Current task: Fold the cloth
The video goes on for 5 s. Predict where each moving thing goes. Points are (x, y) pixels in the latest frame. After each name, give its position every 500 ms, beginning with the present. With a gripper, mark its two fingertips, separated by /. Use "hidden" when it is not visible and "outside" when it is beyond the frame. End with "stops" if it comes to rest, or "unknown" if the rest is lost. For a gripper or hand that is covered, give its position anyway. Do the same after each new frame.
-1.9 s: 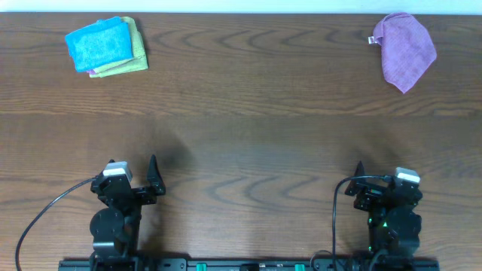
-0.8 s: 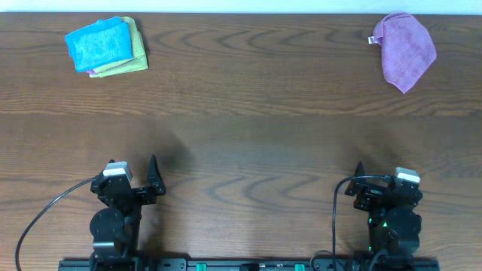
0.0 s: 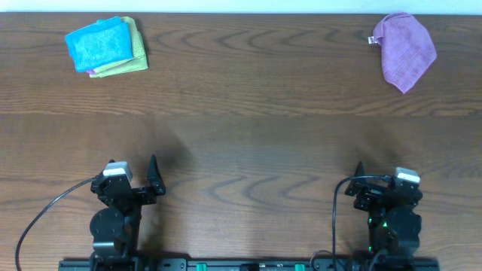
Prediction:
purple cloth: (405, 50) (405, 50) (405, 50) (405, 50) (405, 50) (405, 50) (405, 50) (405, 50) (393, 55) (382, 59) (357, 65)
robot's right gripper: (361, 163)/(401, 174) (376, 130)/(419, 140) (375, 69)/(413, 80) (415, 48)/(449, 63) (391, 58)/(422, 70) (390, 60)/(417, 74) (387, 69)/(411, 81) (394, 79)/(408, 85) (395, 84)/(405, 88) (392, 79)/(392, 79) (326, 63)/(326, 63)

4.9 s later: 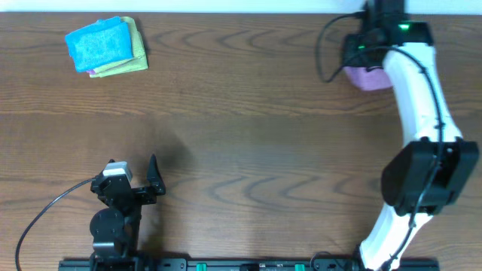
purple cloth: (372, 63) (298, 72) (250, 84) (243, 102) (235, 119) (265, 108) (296, 92) (298, 91) stops
robot's right gripper: (343, 59)/(343, 59) (283, 61)/(283, 61) (304, 44)/(304, 44) (277, 64)/(277, 64) (236, 90)/(236, 90) (313, 64)/(313, 64) (313, 78)/(350, 71) (294, 109)/(322, 95) (273, 133)/(292, 120) (271, 136)/(285, 126) (272, 127)/(277, 124)

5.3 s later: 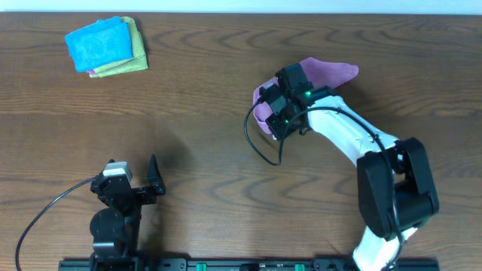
purple cloth: (300, 91) (290, 102) (278, 117) (278, 117) (278, 117) (278, 117) (278, 117) (278, 120) (279, 126) (283, 132) (301, 141)
robot's right gripper: (274, 128)/(274, 128) (240, 119)/(240, 119) (246, 140)/(258, 119) (298, 141)/(315, 132) (287, 154)/(307, 149) (280, 158)/(296, 157) (291, 147)/(303, 147) (288, 137)/(298, 139) (288, 138)/(292, 139) (307, 143)/(307, 143) (334, 147)/(334, 147)

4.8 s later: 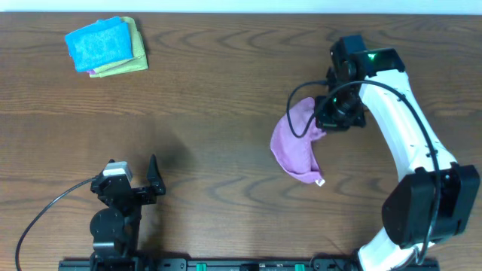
purple cloth: (300, 139) (303, 147) (240, 111) (281, 115) (296, 120) (296, 122) (237, 123) (225, 123) (250, 87) (254, 88) (268, 112)
robot's right gripper: (325, 133)/(325, 133) (313, 131)/(313, 131) (250, 80)/(250, 80) (299, 106)/(299, 106) (248, 96)/(248, 96) (307, 91)/(307, 91) (232, 93)/(232, 93) (256, 82)/(256, 82) (276, 38)/(276, 38) (263, 82)/(263, 82) (295, 99)/(295, 99)

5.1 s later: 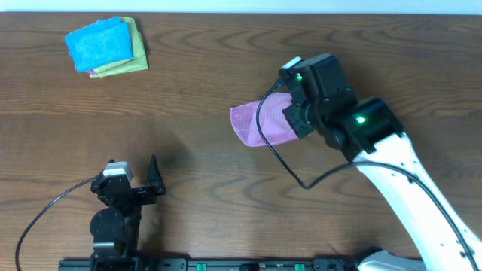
purple cloth: (272, 120) (272, 117) (304, 113) stops
robot's left gripper: (113, 158)/(151, 154) (113, 158)/(151, 154) (113, 158)/(151, 154) (112, 157)/(150, 153) (132, 155)/(166, 155) (153, 151)/(182, 161) (152, 136)/(180, 151) (204, 76)/(232, 83) (231, 51)/(259, 64) (241, 54)/(267, 70) (263, 80)/(284, 95)
robot's right gripper: (298, 103)/(298, 103) (301, 93)/(301, 93) (349, 92)/(370, 90) (332, 94)/(370, 91) (341, 74)/(384, 72) (325, 106)/(364, 103) (323, 102)/(362, 96) (356, 80)/(397, 80) (361, 80)/(402, 80) (361, 80)/(402, 81) (361, 86)/(402, 85)

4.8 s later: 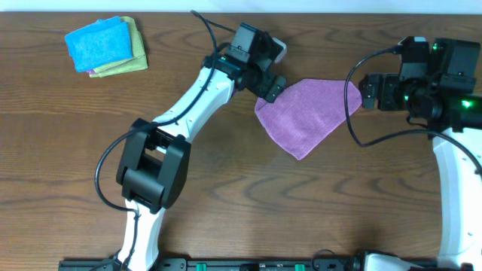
purple cloth: (305, 113) (305, 113) (305, 113) (305, 113) (305, 113) (296, 107) (289, 102) stops
robot's left gripper: (259, 71)/(284, 89) (271, 89)/(272, 90) (277, 87)/(278, 87) (277, 88)/(277, 89) (276, 91)/(277, 92) (270, 89)/(271, 89) (256, 83)/(256, 83) (255, 83)/(256, 83) (255, 83)/(256, 83) (252, 82)/(252, 82) (226, 77)/(226, 77)
robot's right gripper: (360, 85)/(401, 84) (361, 86)/(402, 85) (362, 87)/(402, 85) (362, 87)/(402, 85) (362, 87)/(402, 85) (362, 87)/(402, 86) (352, 96)/(352, 96) (319, 93)/(319, 93) (319, 95)/(319, 95) (322, 104)/(322, 104) (328, 113)/(328, 113)

